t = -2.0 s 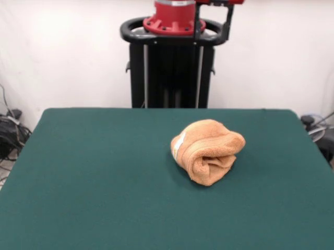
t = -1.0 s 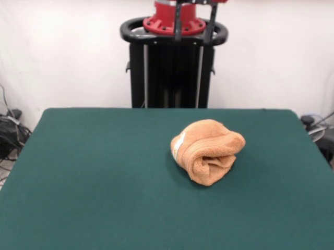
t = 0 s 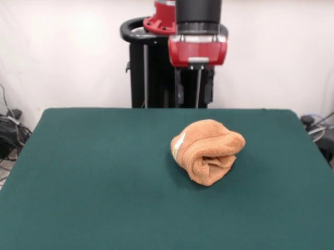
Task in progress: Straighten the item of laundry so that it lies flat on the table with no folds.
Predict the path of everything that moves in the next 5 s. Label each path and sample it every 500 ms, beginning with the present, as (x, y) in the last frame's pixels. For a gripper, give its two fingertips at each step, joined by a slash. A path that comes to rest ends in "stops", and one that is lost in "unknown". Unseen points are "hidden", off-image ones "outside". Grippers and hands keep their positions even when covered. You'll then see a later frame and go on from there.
gripper: (207, 103)/(187, 103) (214, 121)/(194, 123) (218, 128)/(200, 131) (221, 131)/(204, 133) (224, 131)/(207, 134) (222, 133)/(205, 135) (219, 135)/(203, 137) (215, 140)/(199, 142) (215, 140)/(199, 142) (218, 134)/(202, 136) (215, 119)/(200, 121)

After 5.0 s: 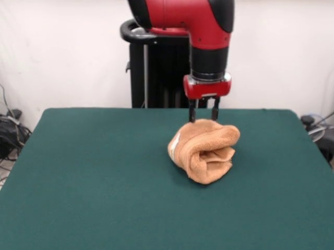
gripper: (215, 118)/(200, 120) (200, 110)/(184, 111) (203, 110)/(186, 111) (215, 111)/(198, 112) (231, 104)/(214, 103) (237, 83)/(220, 79) (219, 82)/(203, 74) (216, 93)/(200, 85) (213, 105)/(198, 96) (210, 115)/(196, 106) (208, 121)/(194, 111)

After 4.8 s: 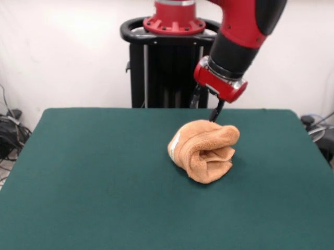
gripper: (209, 118)/(195, 108) (209, 122)/(196, 113) (227, 125)/(214, 115) (238, 127)/(225, 117) (237, 136)/(225, 126) (245, 148)/(232, 138) (257, 150)/(242, 140) (259, 149)/(244, 139) (252, 153)/(238, 143) (247, 157)/(233, 147) (245, 164)/(231, 154)

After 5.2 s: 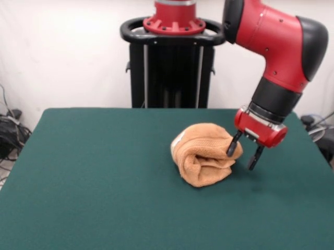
gripper: (245, 166)/(231, 157) (247, 166)/(233, 157) (245, 166)/(231, 156) (246, 167)/(231, 157) (248, 169)/(232, 160) (242, 172)/(227, 163) (225, 172)/(211, 162) (213, 169)/(199, 159) (219, 168)/(205, 159) (231, 169)/(217, 159) (236, 166)/(223, 157)

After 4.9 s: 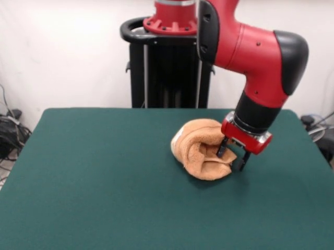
orange towel: (205, 148) (204, 145) (204, 144) (203, 144) (203, 146) (204, 146) (207, 144) (214, 128) (237, 85) (241, 81) (233, 105)
gripper: (236, 167)/(222, 158) (234, 162)/(221, 153) (232, 158)/(219, 149) (225, 152)/(225, 152) (226, 155)/(226, 155) (228, 154)/(228, 154) (230, 131)/(230, 131) (240, 76)/(240, 76) outside outside (246, 21)/(246, 21)

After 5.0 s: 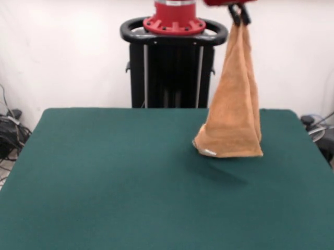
orange towel: (233, 105) (220, 132) (211, 139) (198, 140) (154, 155) (114, 176) (82, 186) (86, 220) stops
gripper: (245, 23)/(245, 23) (205, 63)/(205, 63) (176, 80)/(176, 80) (146, 106)/(146, 106) (97, 122)/(97, 122) (61, 121)/(61, 121) (33, 121)/(33, 121) (2, 105)/(2, 105) (31, 35)/(31, 35) outside (231, 49)/(231, 49)

